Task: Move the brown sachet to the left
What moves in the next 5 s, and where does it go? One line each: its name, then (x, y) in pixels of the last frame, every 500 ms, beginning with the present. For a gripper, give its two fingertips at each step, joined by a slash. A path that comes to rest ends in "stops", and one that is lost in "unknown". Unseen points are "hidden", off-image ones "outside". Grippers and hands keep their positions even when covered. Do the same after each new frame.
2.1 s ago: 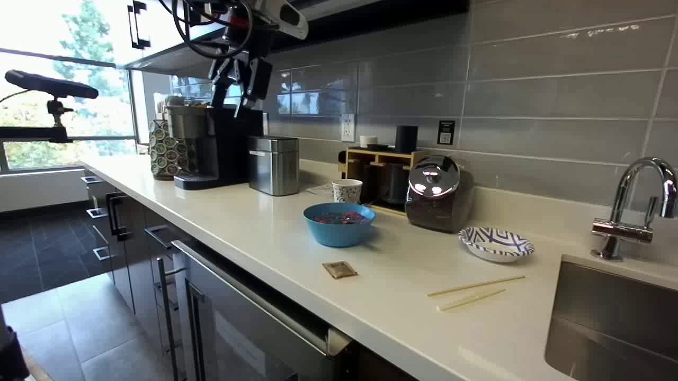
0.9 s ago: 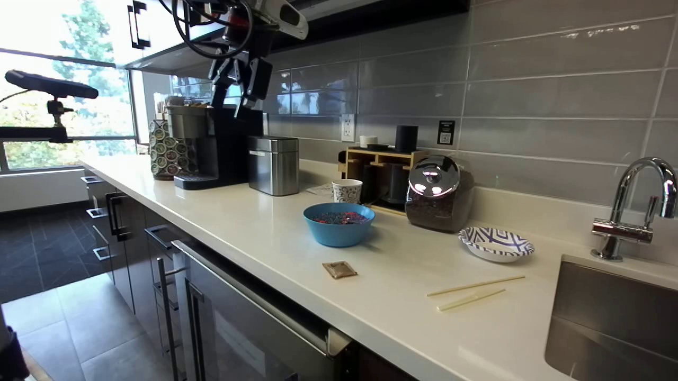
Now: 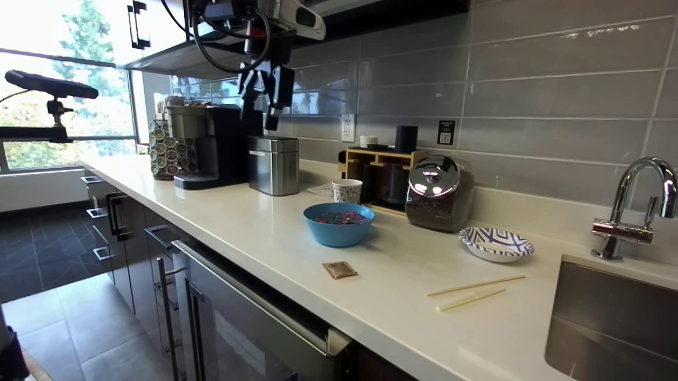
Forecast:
gripper: (271, 130)/(248, 122) (303, 171)/(281, 164) (314, 207)/(295, 196) (315, 207)/(296, 195) (321, 235)/(303, 219) (334, 260)/(317, 239) (342, 276)/(325, 254) (346, 281)/(329, 258) (350, 281)/(332, 261) (354, 277)/(333, 262) (355, 277)/(342, 267)

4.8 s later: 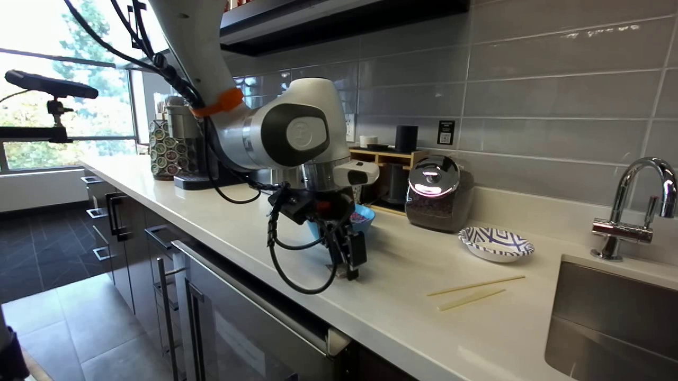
brown sachet: (340, 270) (343, 270) (357, 268) (355, 269) (355, 269) (355, 269) (355, 269) (353, 268) (352, 262) (352, 247) (353, 232)
gripper: (354, 277)/(340, 266) (356, 277)/(346, 269) (368, 266)/(360, 259) (384, 250)/(378, 244) (368, 258)/(363, 253) (349, 257)/(345, 250) (340, 264)/(339, 258) (343, 268)/(343, 260) (340, 269)/(341, 265) (343, 265)/(343, 265) (350, 248)/(350, 248)

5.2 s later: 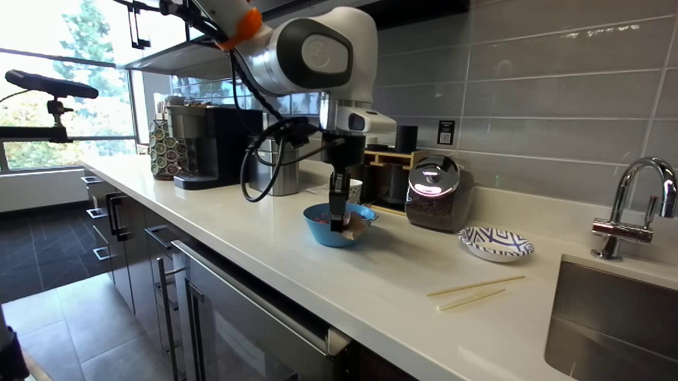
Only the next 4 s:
brown sachet: (353, 226) (319, 180) (307, 169) (300, 165) (291, 159) (300, 163) (301, 197) (301, 208) (301, 208)
gripper: (338, 230)/(338, 230) (309, 181)/(309, 181) (292, 174)/(292, 174) (290, 172)/(290, 172) (279, 163)/(279, 163) (294, 169)/(294, 169) (308, 164)/(298, 161) (305, 137)/(281, 132) (307, 123)/(280, 120)

